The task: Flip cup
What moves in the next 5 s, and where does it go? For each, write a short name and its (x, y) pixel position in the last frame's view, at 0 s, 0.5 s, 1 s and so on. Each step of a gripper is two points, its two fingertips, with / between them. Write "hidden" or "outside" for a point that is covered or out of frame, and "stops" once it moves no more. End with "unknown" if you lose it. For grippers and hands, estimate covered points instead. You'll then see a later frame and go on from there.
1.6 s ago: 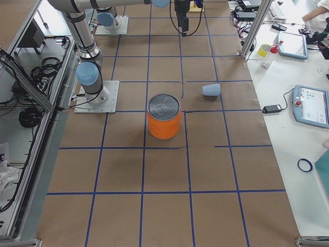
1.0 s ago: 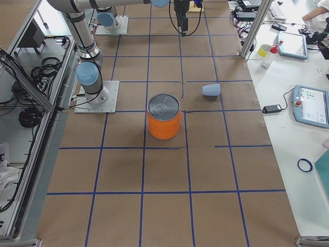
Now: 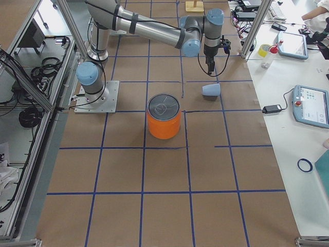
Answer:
light blue cup: (211, 90) (211, 90) (211, 90) (211, 90) (211, 88) (208, 72) (203, 58) (194, 52) (186, 46) (182, 44) (183, 45)
robot's right gripper: (208, 66)/(210, 76) (212, 81)/(214, 91) (214, 84)/(216, 94) (215, 85)/(217, 95) (215, 86)/(217, 97) (216, 77)/(218, 86) (203, 50)/(209, 57) (187, 39)/(195, 44) (178, 40)/(187, 43) (177, 42)/(187, 42) (177, 44)/(187, 43)

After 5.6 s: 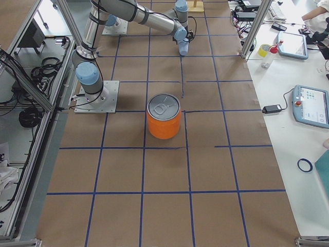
light blue cup: (184, 47) (183, 47) (183, 47) (183, 46) (183, 46) (183, 46) (183, 46) (185, 45) (187, 42) (191, 33) (196, 21)
robot's left gripper: outside outside outside (184, 8)/(187, 11) (188, 26)/(191, 28) (185, 37)/(187, 38) (182, 41)/(185, 42) (183, 44)/(184, 44) (190, 37)/(191, 38) (195, 28)/(196, 29) (199, 16)/(199, 16)
robot's right gripper: (177, 44)/(188, 43) (179, 44)/(190, 43) (183, 38)/(196, 37) (181, 30)/(195, 31) (174, 29)/(188, 32) (173, 27)/(185, 32) (175, 26)/(183, 34) (177, 26)/(180, 36) stops

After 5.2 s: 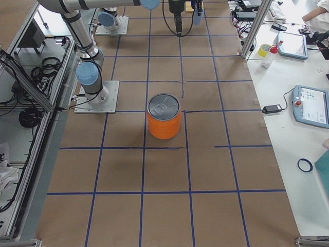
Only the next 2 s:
robot's left gripper: (199, 16)/(199, 16) (199, 19)/(199, 19) (197, 13)/(197, 17) outside/(191, 3) outside

